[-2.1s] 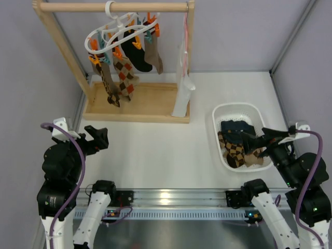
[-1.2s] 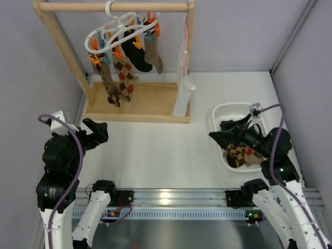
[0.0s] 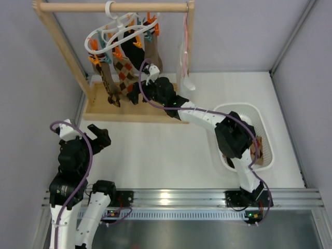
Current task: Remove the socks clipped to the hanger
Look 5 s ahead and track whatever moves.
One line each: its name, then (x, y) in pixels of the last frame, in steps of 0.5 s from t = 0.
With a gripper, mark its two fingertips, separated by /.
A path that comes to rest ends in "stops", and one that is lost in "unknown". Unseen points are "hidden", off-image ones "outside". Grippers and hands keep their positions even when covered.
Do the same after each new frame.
beige and red argyle sock: (125, 77) (125, 77) (127, 81) (128, 86) (126, 92) (123, 93) (123, 93) (123, 94) (126, 106) (140, 137) (172, 141)
robot's left gripper: (88, 139)/(106, 130) (88, 139)/(106, 130) (92, 136)/(110, 129) (90, 93)/(109, 85) (93, 71)/(113, 62) (107, 58)/(130, 51) (108, 57)/(128, 52) (108, 53)/(123, 49) (113, 52)/(119, 51) (113, 54)/(125, 51) (110, 71)/(132, 64)
robot's right gripper: (127, 96)/(141, 89) (122, 95)/(127, 92) (127, 110)/(128, 110) (132, 110)/(132, 110) (129, 119)/(129, 119) (125, 120)/(125, 120) (124, 121)/(124, 121) (122, 123)/(122, 123) (123, 124)/(123, 124) (139, 134)/(139, 134) (170, 130)/(170, 130)

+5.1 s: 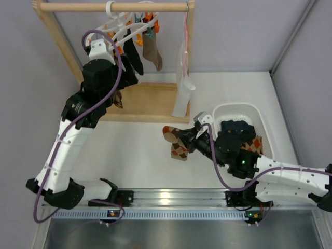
beige and red argyle sock: (176, 142) (210, 127) (236, 111) (230, 125) stops
brown checkered sock: (109, 84) (108, 84) (109, 84) (108, 84) (108, 84) (108, 85) (110, 85) (113, 86) (123, 91) (131, 98) (126, 100)
tan sock with striped cuff: hidden (106, 77) (106, 77) (106, 77) (106, 77) (106, 77) (108, 77) (110, 78) (112, 86) (122, 96) (123, 90)
black sock: (133, 53) (134, 53) (133, 53) (133, 53) (133, 53) (133, 53) (133, 51) (133, 50) (126, 59) (114, 67) (122, 58)
second tan striped sock: (151, 46) (151, 46) (151, 46) (151, 46) (151, 46) (151, 46) (151, 44) (152, 41) (141, 45) (125, 44) (131, 43)
robot's left gripper: (110, 75)/(132, 69) (102, 112)/(123, 109) (104, 130)/(124, 128) (98, 131)/(118, 127) (80, 136)/(99, 127) (70, 142)/(88, 130) (72, 141)/(90, 129) (77, 137)/(95, 127) (86, 85)/(108, 76) (110, 75)/(131, 68) (108, 75)/(129, 68)
robot's right gripper: (175, 131)/(176, 131) (223, 117)/(223, 117) (240, 104)/(242, 104) (232, 104)/(247, 108) (172, 126)/(184, 119) (113, 112)/(128, 102) (104, 96)/(112, 91) (120, 101)/(120, 101) (134, 107)/(134, 107) (135, 112)/(135, 112) (128, 113)/(128, 113)

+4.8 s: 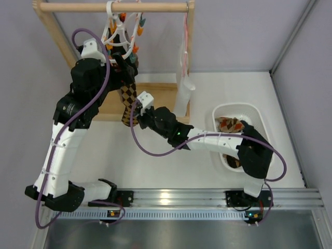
brown checkered sock: (129, 100) (120, 101) (116, 101) (114, 102) (121, 111) (156, 135) (208, 129) (237, 125) (237, 126) (232, 128) (232, 128)
tan sock with striped cuff: (126, 89) (117, 90) (118, 86) hidden (117, 88) (114, 92) (114, 88) (109, 87) (110, 87) stops
black sock: (119, 60) (129, 56) (128, 58) (129, 56) (129, 56) (124, 57) stops
second tan striped sock: (129, 44) (136, 41) (136, 42) (139, 42) (137, 42) (132, 42) (133, 43) (137, 43) stops
robot's left gripper: (111, 75)/(132, 69) (105, 71)/(124, 65) (101, 66)/(118, 61) (105, 66)/(117, 63) (111, 64)/(113, 64) (111, 71)/(126, 68) (100, 104)/(122, 100) (92, 127)/(113, 123) (92, 136)/(112, 130) (90, 136)/(110, 130) (83, 140)/(101, 131)
robot's right gripper: (132, 112)/(132, 112) (122, 115)/(122, 115) (115, 117)/(115, 117) (114, 117)/(114, 117) (115, 122)/(115, 122) (155, 133)/(155, 133) (210, 125)/(210, 125) (257, 118)/(257, 118) (229, 120)/(244, 122) (229, 105)/(248, 107) (170, 139)/(182, 128)

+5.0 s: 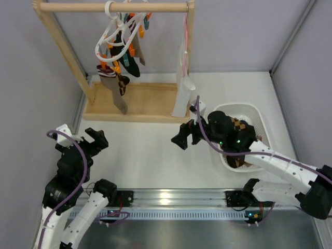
tan sock with striped cuff: (112, 88) (112, 89) (111, 89) (112, 89) (125, 94) (146, 101) (156, 103) (157, 105) (156, 106) (159, 115) (175, 137)
brown argyle sock: (120, 73) (121, 74) (120, 74) (121, 74) (120, 74) (121, 79) (130, 81) (130, 81) (133, 83) (127, 81) (137, 80)
black sock: (126, 56) (126, 56) (126, 56) (126, 56) (125, 56) (111, 59) (111, 65) (114, 65) (116, 66) (112, 65) (116, 67)
second tan striped sock: (136, 43) (136, 43) (136, 43) (136, 43) (135, 43) hidden (101, 57) (104, 56) hidden hidden hidden
robot's left gripper: (82, 140)/(101, 131) (82, 140)/(101, 131) (84, 140)/(103, 131) (85, 140)/(104, 131) (87, 139)/(106, 131) (100, 121)/(120, 117) (128, 92)/(145, 91) (129, 70)/(147, 67) (130, 63)/(144, 58) (139, 54)/(142, 53) (137, 56)/(147, 51)
robot's right gripper: (172, 139)/(184, 128) (133, 124)/(147, 112) (121, 113)/(134, 103) (119, 106)/(123, 103) (133, 115)/(133, 115) (152, 127)/(152, 127) (163, 128)/(163, 128) (164, 131)/(164, 131) (162, 132)/(162, 132) (161, 133)/(161, 133) (167, 132)/(167, 132)

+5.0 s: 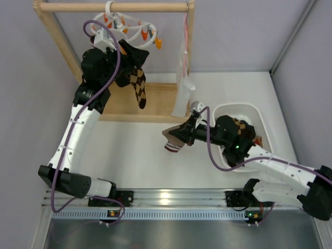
tan sock with striped cuff: (175, 137) (219, 132) (246, 124) (250, 127) (251, 127) (250, 123) stops
brown argyle sock: (137, 80) (127, 80) (134, 80) (130, 80) (131, 80) (130, 80) (132, 80) (131, 80) (132, 80) (133, 78) (139, 80)
robot's left gripper: (137, 56)/(147, 52) (132, 86)/(146, 80) (121, 111)/(136, 109) (112, 122)/(129, 123) (108, 123)/(127, 123) (106, 122)/(125, 121) (98, 125)/(117, 119) (94, 134)/(112, 126) (90, 135)/(108, 127) (92, 135)/(110, 127) (92, 109)/(111, 103)
robot's right gripper: (169, 131)/(169, 131) (214, 120)/(214, 120) (244, 110)/(244, 110) (238, 121)/(242, 123) (236, 102)/(252, 110) (231, 105)/(246, 112) (189, 122)/(200, 118) (150, 127)/(167, 120) (127, 108)/(144, 104) (138, 102)/(139, 101) (142, 110)/(142, 110)

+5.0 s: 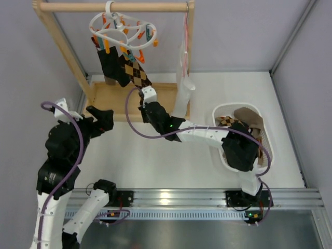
brown argyle sock: (139, 79) (142, 91) (148, 91) (151, 89) (150, 91) (151, 96) (159, 110) (175, 126) (204, 130) (228, 127) (235, 127)
second tan striped sock: (105, 62) (105, 62) (106, 65) (106, 66) (107, 67) (106, 68) (104, 73) (104, 71) stops
robot's left gripper: (93, 118)/(112, 111) (106, 75)/(124, 69) (116, 68)/(134, 61) (118, 59)/(133, 53) (123, 48)/(131, 45) (127, 47)/(134, 45) (132, 45)/(135, 44) (131, 51)/(138, 48) (120, 76)/(131, 70) (115, 109)/(129, 103) (108, 115)/(125, 111)
robot's right gripper: (142, 109)/(142, 109) (151, 126)/(151, 126) (158, 124)/(158, 123) (164, 120)/(164, 120) (161, 125)/(162, 125) (160, 126)/(160, 126) (159, 127)/(159, 127) (166, 131)/(166, 131) (202, 124)/(202, 124) (235, 109)/(235, 109) (243, 109)/(243, 109)

